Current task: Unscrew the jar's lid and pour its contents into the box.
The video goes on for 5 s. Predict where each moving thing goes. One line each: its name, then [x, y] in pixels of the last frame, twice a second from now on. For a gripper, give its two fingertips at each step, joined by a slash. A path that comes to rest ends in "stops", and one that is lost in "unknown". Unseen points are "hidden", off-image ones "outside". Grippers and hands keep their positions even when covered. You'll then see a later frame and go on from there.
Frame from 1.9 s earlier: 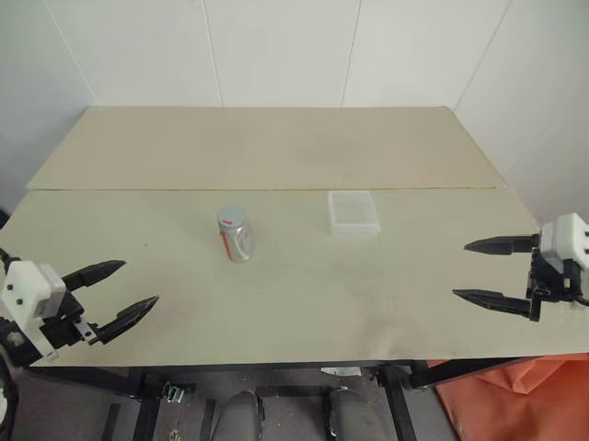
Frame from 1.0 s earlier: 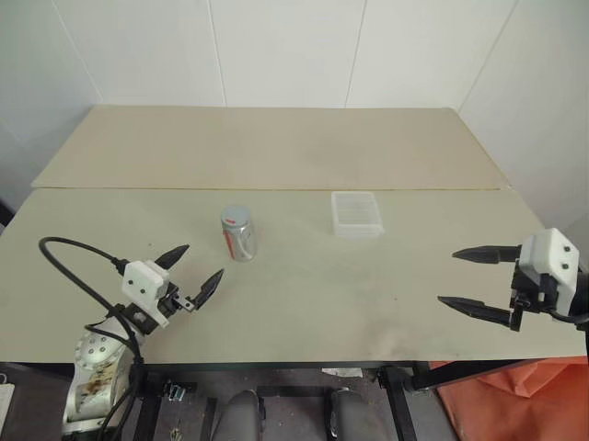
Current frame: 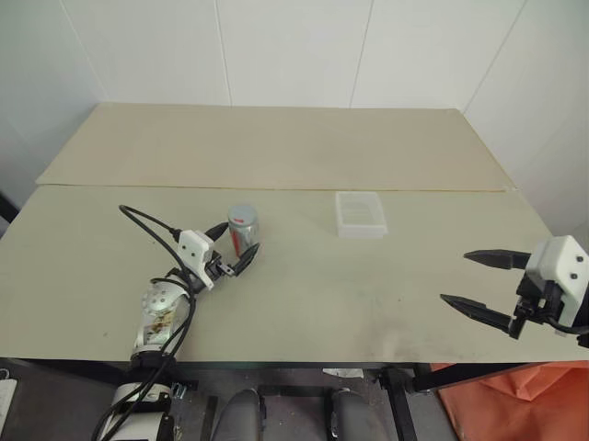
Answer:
silver jar with red stripe: [245, 234] [255, 236] [266, 239] [283, 241] [301, 244] [305, 244] [312, 251] [336, 266] [341, 266] [325, 262] [327, 250]
gray lid with red mark: [242, 215] [253, 217] [264, 219] [283, 220] [302, 223] [306, 224] [315, 230] [344, 245] [348, 247] [332, 241] [334, 230]
left gripper: [230, 222]/[260, 243] [245, 225]/[272, 243] [260, 228]/[284, 243] [278, 232]/[301, 247] [295, 239]/[317, 254] [300, 240]/[321, 254] [309, 245]/[329, 262] [340, 253]/[354, 279] [345, 253]/[360, 279] [325, 248]/[342, 272] [324, 238]/[342, 260]
right gripper: [463, 255]/[439, 295] [425, 237]/[398, 275] [386, 219]/[358, 255] [332, 205]/[301, 236] [306, 203]/[274, 233] [305, 200]/[275, 228] [307, 213]/[291, 238] [319, 230]/[329, 267] [319, 229]/[340, 270] [373, 210]/[373, 261] [356, 200]/[324, 235]

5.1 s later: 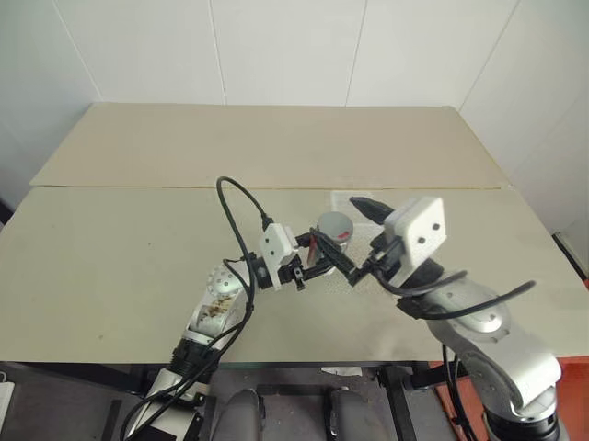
silver jar with red stripe: [329, 247] [328, 245] [328, 247] [331, 255] [332, 265] [335, 266] [333, 265] [333, 264] [330, 262] [330, 263] [328, 258]
gray lid with red mark: [335, 227] [333, 226] [334, 227] [336, 236] [334, 246] [338, 249] [336, 246] [335, 245] [334, 243] [353, 243] [347, 237]
left gripper: [325, 236]/[342, 257] [324, 235]/[341, 256] [325, 236]/[342, 257] [330, 243]/[348, 265] [334, 252]/[352, 274] [338, 254]/[355, 277] [335, 252]/[352, 276] [334, 251]/[351, 275] [331, 249]/[348, 273] [331, 246]/[346, 271] [327, 242]/[343, 266]
right gripper: [349, 198]/[310, 229] [346, 205]/[307, 231] [338, 209]/[310, 231] [328, 220]/[319, 247] [314, 233]/[329, 267] [336, 214]/[352, 262] [330, 207]/[321, 260] [328, 210]/[316, 258] [329, 213]/[312, 258] [364, 215]/[349, 258] [385, 230]/[373, 271]

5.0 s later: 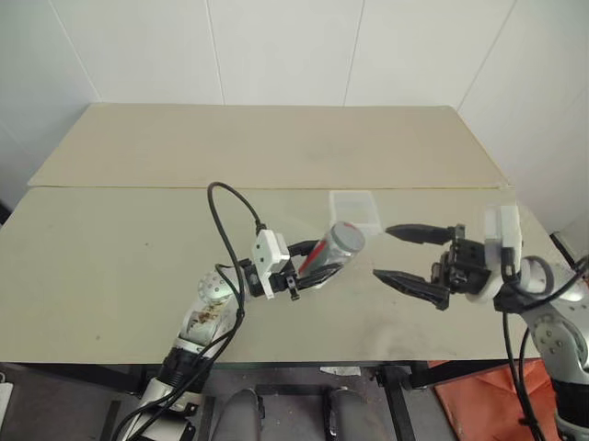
silver jar with red stripe: [328, 258] [329, 243] [325, 240] [326, 242] [329, 245] [330, 246] [332, 248] [326, 243] stops
gray lid with red mark: [347, 237] [346, 220] [333, 218] [331, 221] [336, 224] [338, 224] [341, 226] [334, 220] [330, 219] [335, 220] [337, 220]
left gripper: [327, 242]/[343, 266] [326, 229]/[344, 250] [321, 228]/[341, 248] [323, 230]/[345, 251] [327, 232]/[348, 255] [328, 233]/[348, 255] [329, 235]/[349, 256] [323, 231]/[343, 251] [319, 229]/[340, 249] [324, 231]/[345, 251] [324, 231]/[344, 251]
right gripper: [385, 230]/[373, 271] [358, 246]/[347, 288] [348, 236]/[334, 277] [352, 229]/[336, 272] [364, 211]/[342, 254] [340, 191]/[320, 238] [329, 192]/[313, 233] [349, 198]/[331, 239] [368, 204]/[352, 245] [329, 186]/[311, 231] [336, 189]/[321, 231]

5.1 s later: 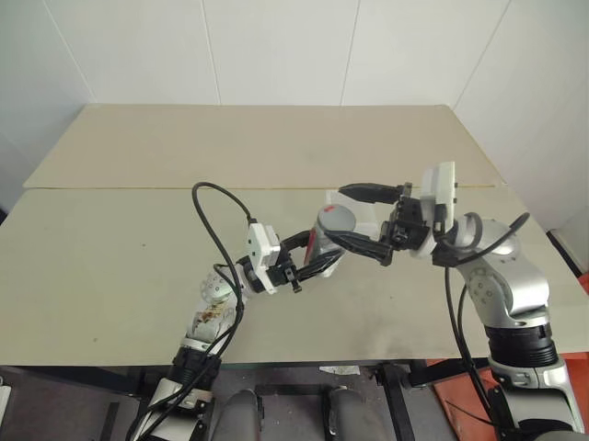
silver jar with red stripe: [327, 243] [325, 243] [327, 242] [327, 241] [327, 241] [327, 241] [328, 241] [328, 240] [328, 239] [328, 238] [313, 225]
gray lid with red mark: [337, 220] [338, 219] [340, 218] [341, 216] [341, 216] [341, 216] [341, 217] [348, 215] [365, 210] [383, 205] [413, 243]
left gripper: [324, 232]/[344, 251] [321, 229]/[341, 249] [322, 228]/[342, 248] [323, 227]/[343, 248] [322, 227]/[342, 247] [323, 227]/[343, 247] [323, 227]/[343, 247] [323, 227]/[343, 247] [323, 226]/[343, 246] [322, 225]/[342, 245] [306, 212]/[327, 232]
right gripper: [338, 189]/[323, 232] [358, 193]/[341, 234] [378, 196]/[359, 235] [361, 190]/[342, 229] [329, 181]/[310, 223] [334, 189]/[316, 229] [339, 196]/[322, 234] [348, 198]/[332, 232] [365, 195]/[349, 223] [383, 193]/[366, 214] [417, 224]/[395, 243]

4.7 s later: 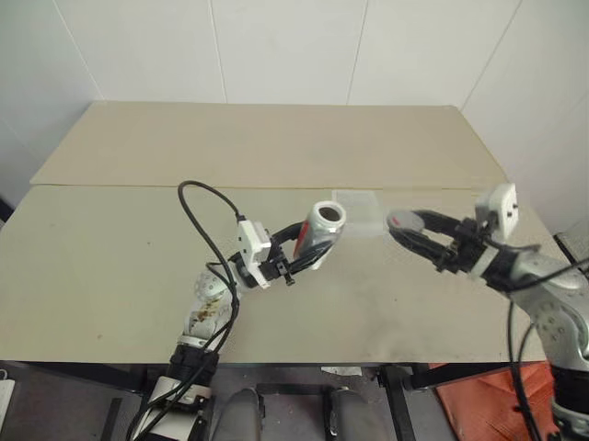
silver jar with red stripe: [319, 235] [309, 219] [298, 202] [333, 178] [365, 165] [340, 159] [315, 153] [303, 184] [294, 213] [281, 228] [275, 229]
gray lid with red mark: [405, 221] [419, 257] [433, 292] [441, 296] [446, 297] [442, 295] [439, 293] [435, 292] [431, 291] [423, 288] [418, 285]
left gripper: [312, 221]/[333, 243] [303, 206]/[322, 226] [294, 191]/[311, 209] [336, 167]/[346, 178] [370, 161]/[379, 165] [338, 153]/[353, 160] [306, 145]/[327, 155] [292, 174]/[320, 185] [283, 201]/[314, 216] [268, 217]/[302, 236] [244, 231]/[277, 252]
right gripper: [407, 212]/[388, 230] [424, 231]/[400, 253] [442, 250]/[411, 276] [434, 251]/[401, 277] [440, 257]/[405, 282] [434, 251]/[398, 275] [428, 245]/[391, 269] [418, 248]/[384, 272] [410, 249]/[378, 274] [400, 251]/[370, 277] [391, 252]/[364, 279]

